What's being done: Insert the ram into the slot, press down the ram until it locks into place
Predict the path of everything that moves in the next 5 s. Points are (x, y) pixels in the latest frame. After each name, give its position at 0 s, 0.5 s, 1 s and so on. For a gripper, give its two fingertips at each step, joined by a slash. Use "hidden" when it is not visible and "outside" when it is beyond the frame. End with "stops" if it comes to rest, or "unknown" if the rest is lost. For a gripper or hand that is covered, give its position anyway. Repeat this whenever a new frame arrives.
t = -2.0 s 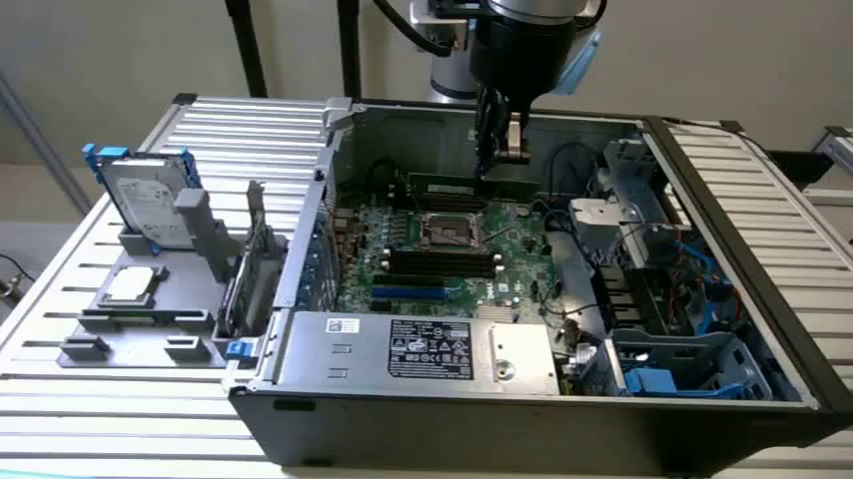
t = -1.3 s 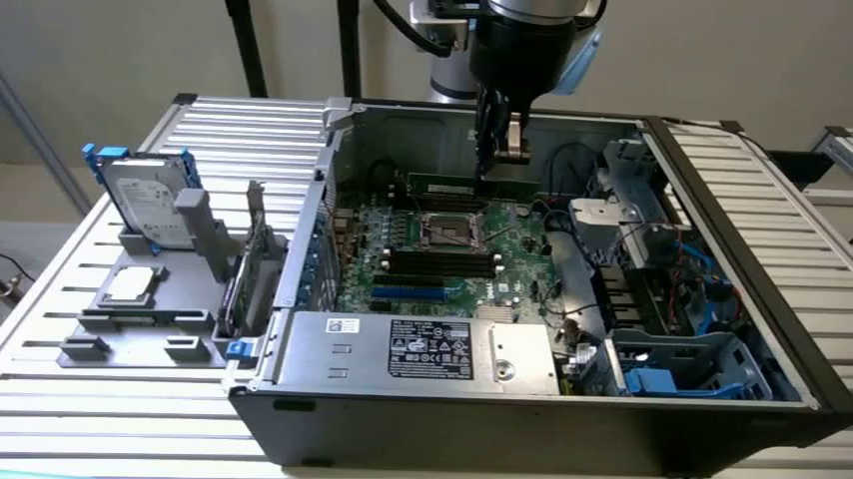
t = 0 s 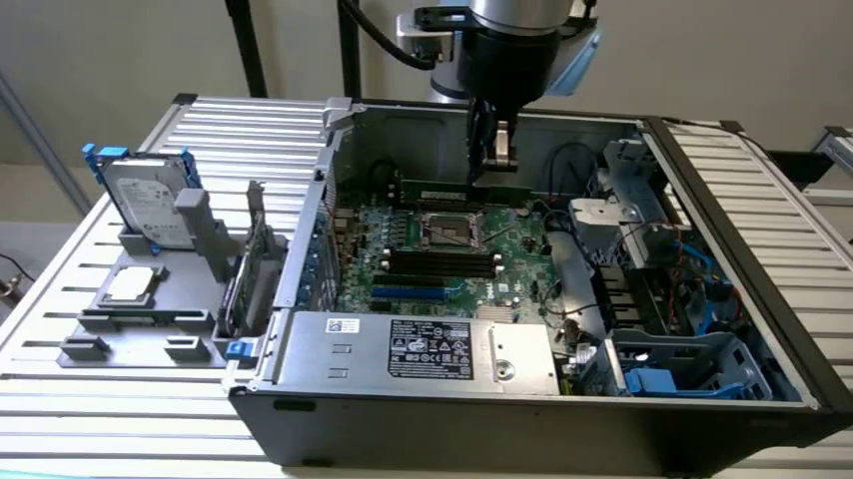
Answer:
green RAM stick: (465, 194) (457, 201) (451, 207) (448, 212) (446, 217) (445, 222) (444, 226) (443, 228) (442, 228) (442, 232) (441, 235)
gripper: (474, 194)/(475, 196) (464, 200)/(464, 203) (459, 207)/(459, 209) (455, 213)/(455, 215) (452, 218)/(453, 221) (451, 224)/(451, 226) (450, 228)/(450, 230) (449, 229)/(449, 232) (447, 229)/(448, 231) (447, 233)/(447, 236) (447, 238)/(447, 240)

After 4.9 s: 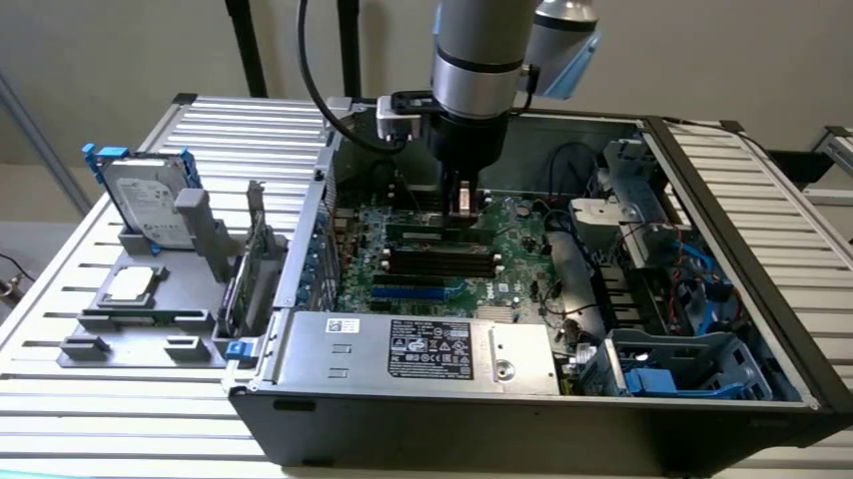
green RAM stick: (441, 234) (442, 238) (443, 241) (444, 243) (444, 245) (444, 246) (444, 247) (444, 249) stops
gripper: (447, 237)/(447, 239) (448, 241)/(448, 243) (449, 242)/(449, 245) (449, 244)/(449, 247) (449, 246)/(449, 248) (449, 248)/(449, 250) (451, 248)/(451, 251) (451, 250)/(452, 252) (452, 253)/(452, 255) stops

